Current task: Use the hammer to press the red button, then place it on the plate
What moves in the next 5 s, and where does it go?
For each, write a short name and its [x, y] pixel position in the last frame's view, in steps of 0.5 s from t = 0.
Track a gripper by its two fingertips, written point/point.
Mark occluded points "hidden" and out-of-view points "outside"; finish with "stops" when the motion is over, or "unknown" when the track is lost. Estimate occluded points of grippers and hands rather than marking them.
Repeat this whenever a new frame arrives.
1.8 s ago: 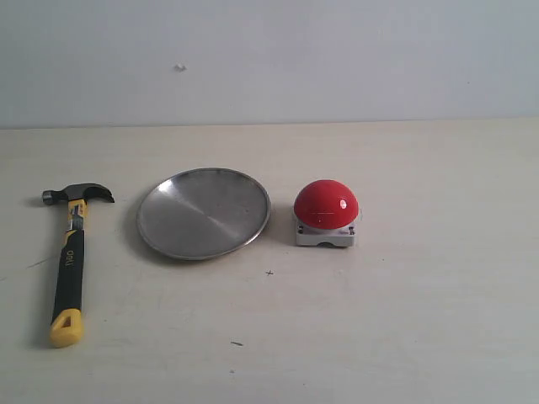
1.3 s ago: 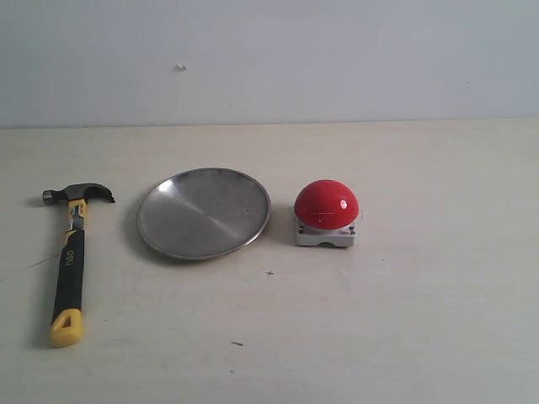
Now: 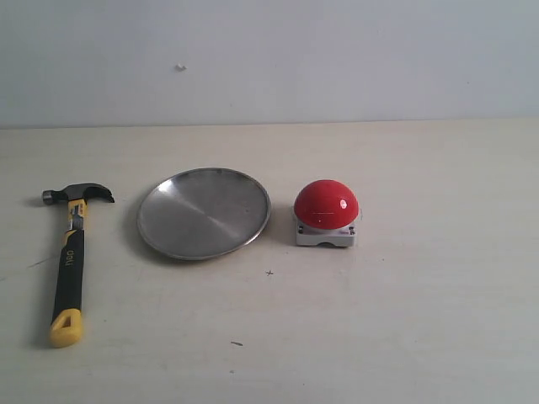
black and yellow claw hammer: [72, 259] [72, 259] [72, 259] [72, 259] [72, 259] [78, 244] [78, 180] [113, 149] [160, 146] [205, 145] [235, 139]
robot's left gripper: outside [16, 181]/[16, 181] [65, 198]/[91, 194] [56, 212]/[95, 205] [62, 231]/[100, 223] [72, 230]/[94, 226] [81, 136]/[102, 133] [130, 89]/[149, 85] [177, 122]/[197, 122] [211, 87]/[231, 85] [245, 76]/[266, 73]

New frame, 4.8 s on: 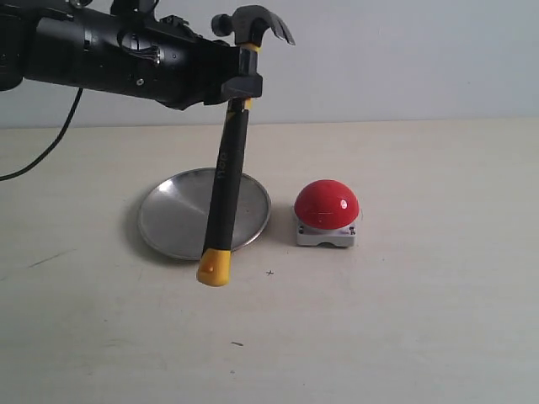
black and yellow claw hammer: [232, 144] [238, 132] [231, 118] [221, 104] [229, 122] [230, 126] [231, 124] [232, 120] [234, 130] [255, 157] [288, 143]
robot's left gripper: [243, 86]/[264, 83] [246, 67]/[268, 62] [234, 56]/[256, 50] [222, 47]/[245, 42] [235, 61]/[257, 56] [238, 66]/[260, 62] [236, 65]/[258, 59] [228, 65]/[250, 58] [230, 77]/[252, 71] [213, 65]/[254, 61] [186, 60]/[187, 60]
robot's right gripper: outside [402, 234]/[402, 234] [309, 189]/[312, 188] [243, 182]/[285, 159] [216, 167]/[258, 158] [198, 159]/[237, 154] [189, 161]/[227, 158] [199, 157]/[231, 157] [207, 159]/[224, 159] [235, 162]/[252, 162] [273, 86]/[293, 87]

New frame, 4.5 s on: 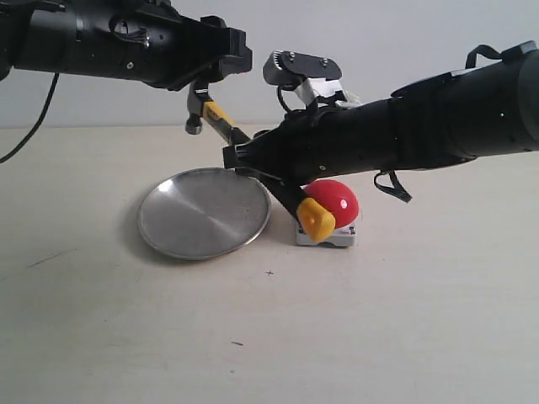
black and yellow claw hammer: [255, 157] [288, 143] [321, 128] [355, 113] [372, 137] [418, 221] [423, 205] [396, 209] [336, 152] [289, 153] [227, 140]
robot's left gripper: [213, 65]/[254, 61] [186, 60]/[187, 60] outside outside outside outside stops
robot's right gripper: [235, 162]/[252, 162] [273, 86]/[293, 87] [308, 88]/[330, 89] [323, 117]/[344, 115] [340, 142]/[362, 138] [381, 219]/[402, 213] [388, 214]/[410, 209] [361, 256]/[381, 253] [300, 155]/[319, 157] [258, 151]/[276, 159] [205, 135]/[225, 144]

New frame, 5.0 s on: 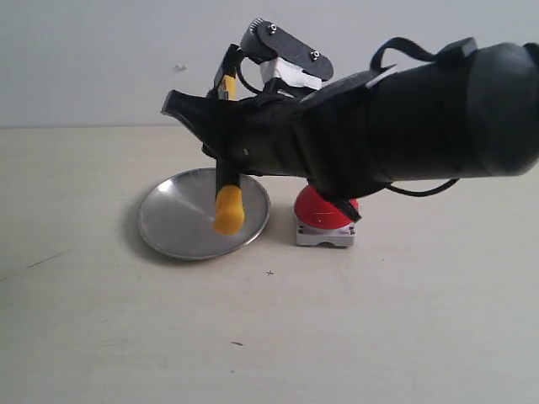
black and yellow claw hammer: [227, 140] [214, 161] [201, 183] [199, 201] [205, 205] [208, 205] [206, 210] [203, 215] stops
robot's right gripper: [205, 135]/[225, 144] [140, 156]/[160, 167] [180, 168]/[194, 180] [180, 194]/[196, 201] [188, 201]/[204, 207] [190, 203]/[207, 208] [190, 203]/[208, 209] [191, 204]/[211, 210] [178, 189]/[215, 197] [182, 117]/[183, 117] [224, 170]/[224, 170]

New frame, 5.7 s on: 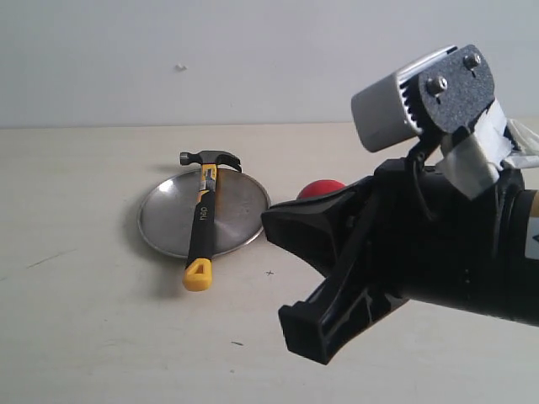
robot's right gripper: [267, 226]/[268, 226] [283, 226]/[283, 226] [287, 242]/[287, 241] [537, 254]/outside outside outside outside stops

